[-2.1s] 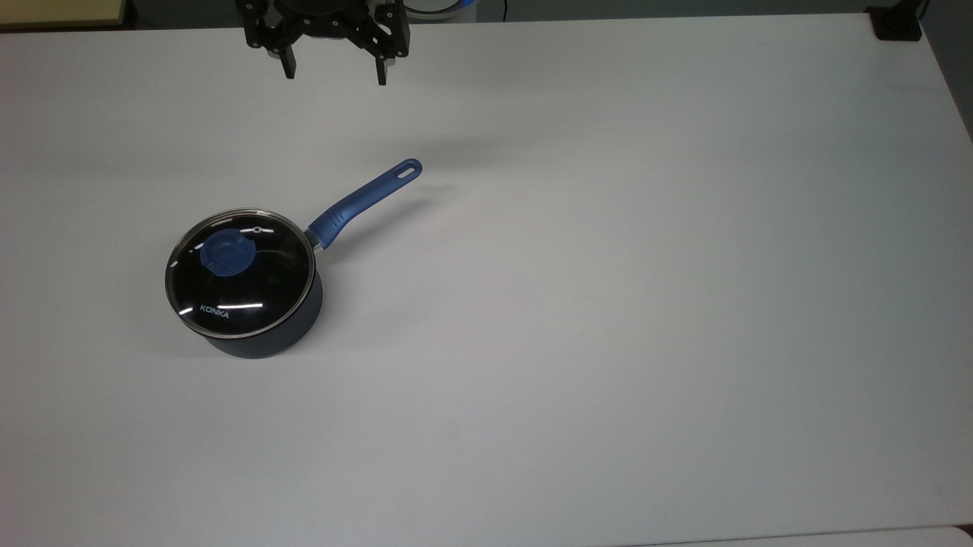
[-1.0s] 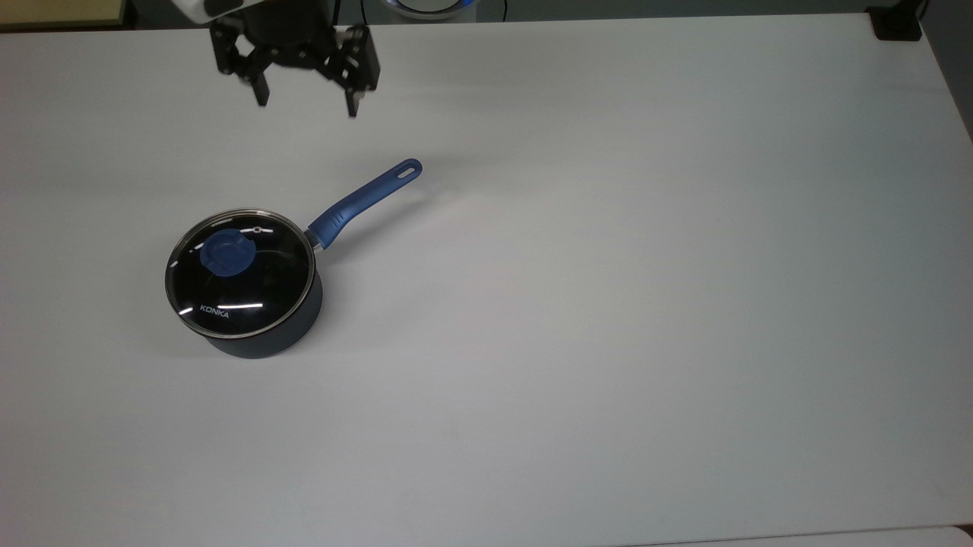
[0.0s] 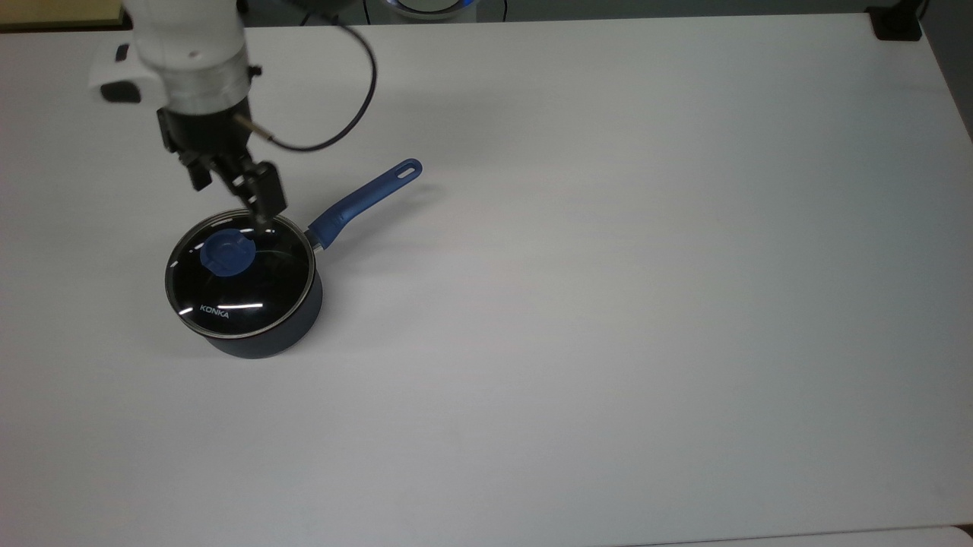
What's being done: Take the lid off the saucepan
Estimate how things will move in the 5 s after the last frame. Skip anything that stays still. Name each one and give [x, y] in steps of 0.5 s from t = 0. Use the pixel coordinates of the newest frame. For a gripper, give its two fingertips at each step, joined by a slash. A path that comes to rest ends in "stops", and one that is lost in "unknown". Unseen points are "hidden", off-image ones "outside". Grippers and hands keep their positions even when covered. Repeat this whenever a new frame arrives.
glass lid with blue knob: [239, 272] [239, 272] [240, 272] [242, 280] [243, 286] [243, 286] [243, 286] [244, 288] [246, 291] [244, 291] [238, 288]
gripper: [207, 189]/[261, 229] [189, 208]/[233, 253] [194, 225]/[236, 270] [201, 230]/[244, 276] [191, 232]/[236, 277] [189, 244]/[255, 271] [209, 254]/[277, 278] [217, 260]/[283, 283] [220, 264]/[277, 283] [221, 267]/[268, 282] [212, 264]/[259, 279]

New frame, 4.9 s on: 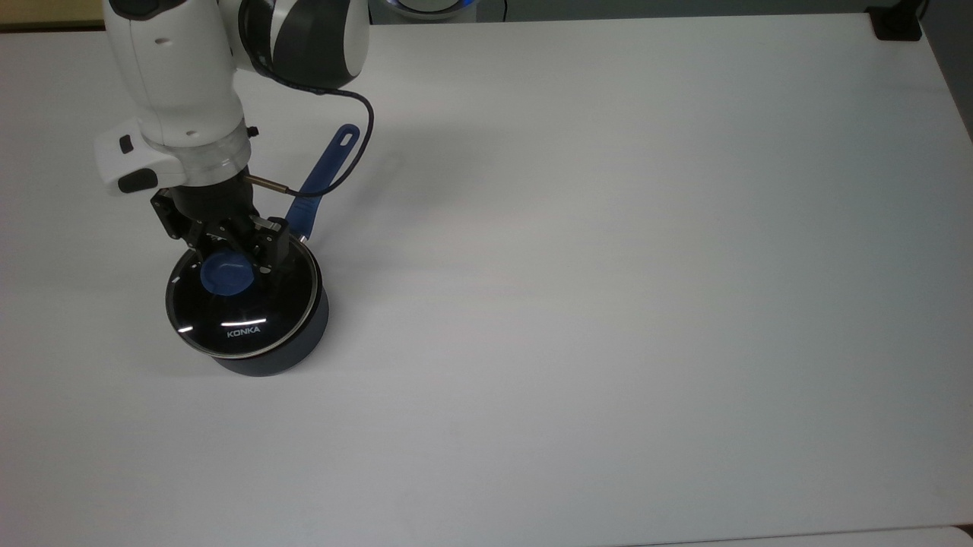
glass lid with blue knob: [242, 290] [235, 282] [316, 269] [416, 231] [445, 189] [445, 161] [444, 151] [448, 153] [456, 162] stops
gripper: [215, 265]/[262, 280] [200, 251]/[249, 267] [282, 243]/[336, 252] [392, 210]/[448, 211] [425, 161]/[477, 160] [426, 136]/[473, 134] [422, 133]/[468, 131] [429, 135]/[473, 131] [436, 144]/[478, 139] [434, 145]/[477, 140] [426, 146]/[486, 139]

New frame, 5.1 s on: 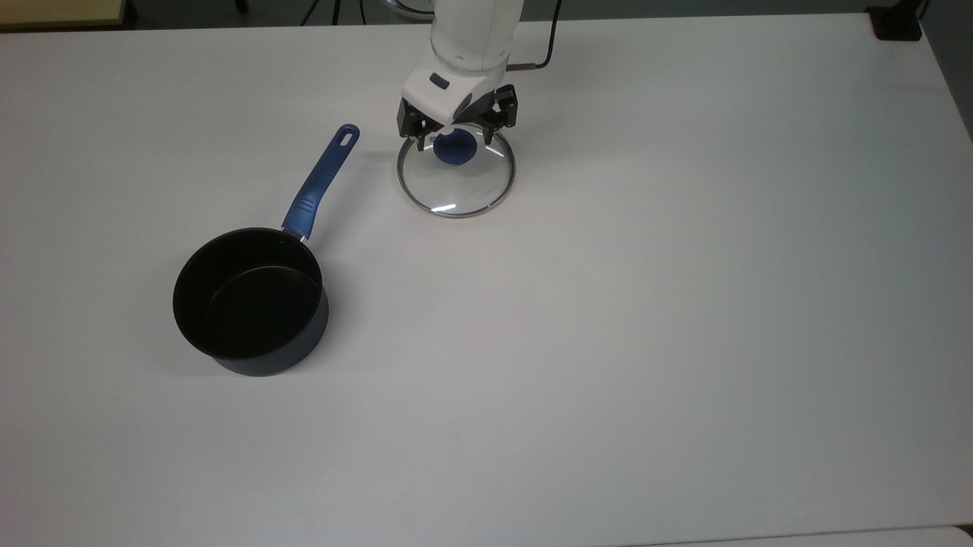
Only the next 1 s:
gripper: [425, 145]/[486, 139] [396, 123]/[467, 121] [347, 85]/[425, 90]

